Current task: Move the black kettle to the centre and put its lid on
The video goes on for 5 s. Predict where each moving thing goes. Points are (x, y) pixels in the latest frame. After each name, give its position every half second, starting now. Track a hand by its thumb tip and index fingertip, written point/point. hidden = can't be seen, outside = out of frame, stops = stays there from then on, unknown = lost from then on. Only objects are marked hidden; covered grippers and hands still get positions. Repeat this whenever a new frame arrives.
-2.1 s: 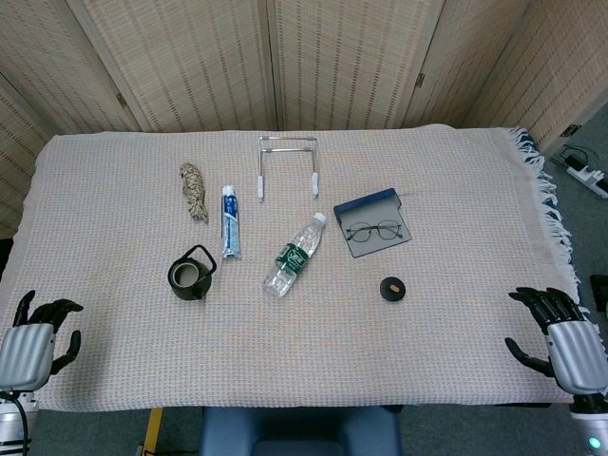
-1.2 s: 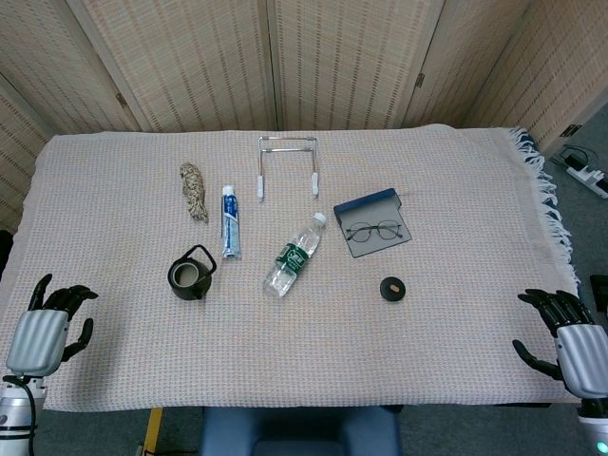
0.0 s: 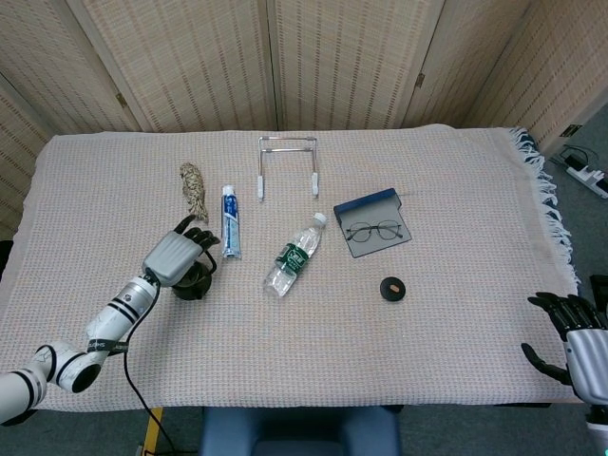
black kettle: (191, 276) (191, 276) (191, 278) (196, 278) (210, 274) (232, 293) (278, 328) (306, 333) (313, 320) (311, 312) (311, 312)
left hand: (198, 266)/(219, 241) (206, 266)/(217, 253) (208, 265)/(217, 251) (204, 259)/(214, 244) (199, 261)/(208, 245) (223, 279)/(234, 265) (283, 312)/(294, 300) (320, 315)/(331, 305) (325, 304)/(338, 294) (312, 299)/(332, 279) (283, 296)/(309, 260)
right hand: (523, 344)/(527, 298) (526, 346)/(532, 300) (527, 345)/(532, 300) (525, 344)/(531, 299) (524, 344)/(529, 299) (525, 345)/(530, 299) (529, 346)/(534, 300) (535, 347)/(541, 301) (539, 347)/(545, 302) (539, 346)/(545, 301) (535, 344)/(539, 298)

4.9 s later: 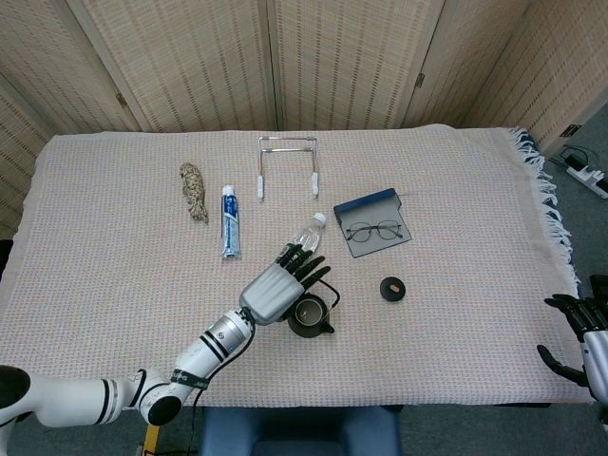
round black kettle lid: (392, 289) (392, 289) (392, 289) (392, 289) (392, 289) (392, 289) (392, 289) (383, 292) (362, 296) (318, 306) (308, 311)
left hand: (302, 302)/(331, 269) (206, 274)/(220, 222) (123, 285)/(123, 234) (109, 294)/(109, 244) (105, 298)/(105, 248) (104, 297)/(103, 248) (101, 299)/(99, 249) (99, 300)/(96, 250) (96, 301)/(94, 251) stops
right hand: (539, 346)/(544, 300) (519, 337)/(518, 292) (485, 326)/(476, 273) (428, 309)/(409, 258) (403, 308)/(384, 265) (398, 307)/(382, 274) (395, 304)/(383, 276) (386, 306)/(372, 277) (367, 313)/(351, 280) (322, 321)/(303, 289) (314, 325)/(293, 292)

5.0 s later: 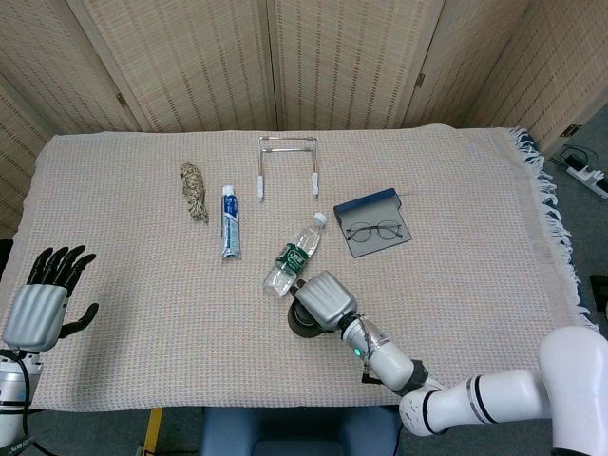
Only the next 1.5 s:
left hand: (96, 304)/(96, 255) (95, 305)/(94, 255) (89, 303)/(86, 253) (79, 301)/(73, 252)
right hand: (314, 325)/(293, 292) (315, 324)/(292, 293) (346, 317)/(325, 285) (389, 308)/(371, 273)

